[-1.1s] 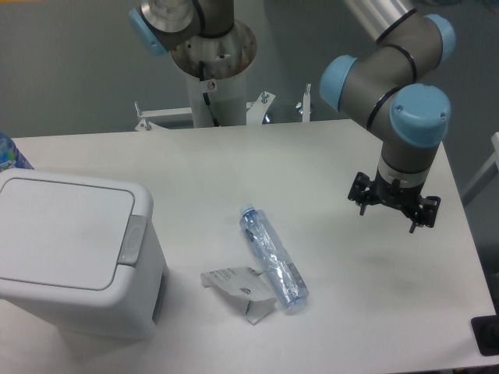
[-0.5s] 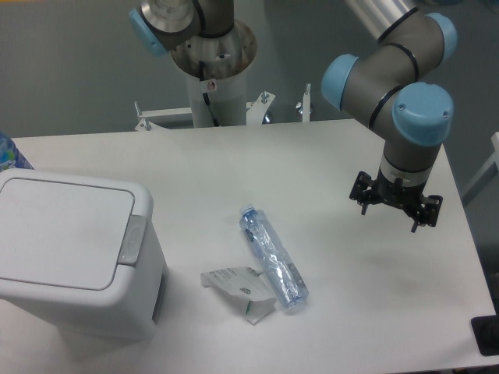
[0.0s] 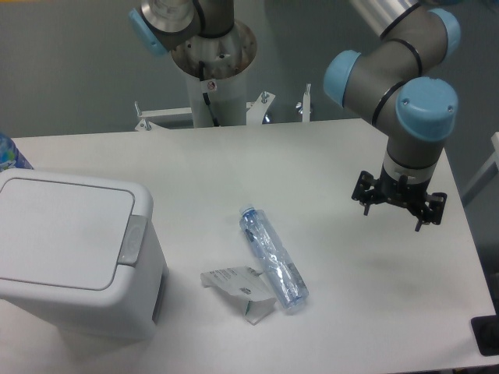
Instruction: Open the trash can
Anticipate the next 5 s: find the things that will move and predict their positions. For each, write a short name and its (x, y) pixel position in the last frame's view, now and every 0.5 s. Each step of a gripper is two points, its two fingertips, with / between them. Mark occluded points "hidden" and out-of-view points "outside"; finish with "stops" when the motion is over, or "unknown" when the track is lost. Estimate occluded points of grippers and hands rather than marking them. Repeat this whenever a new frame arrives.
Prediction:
gripper: (420, 227)/(372, 213) (403, 216)/(354, 202) (364, 226)/(310, 216) (328, 238)/(269, 230) (284, 240)/(221, 229) (256, 242)/(191, 233) (212, 258)/(148, 250) (204, 262)/(142, 253) (209, 261)/(148, 253) (208, 260)/(147, 252) (206, 255)/(144, 248)

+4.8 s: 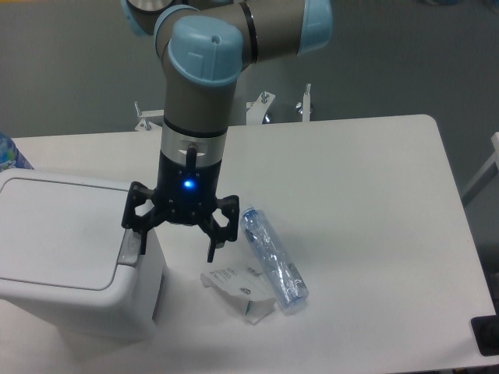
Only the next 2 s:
white trash can lid: (62, 233) (60, 231) (7, 203) stops
gripper: (207, 258)/(146, 251) (200, 255)/(140, 248) (200, 256)/(139, 248) (204, 261)/(140, 252) (319, 263)/(263, 263)

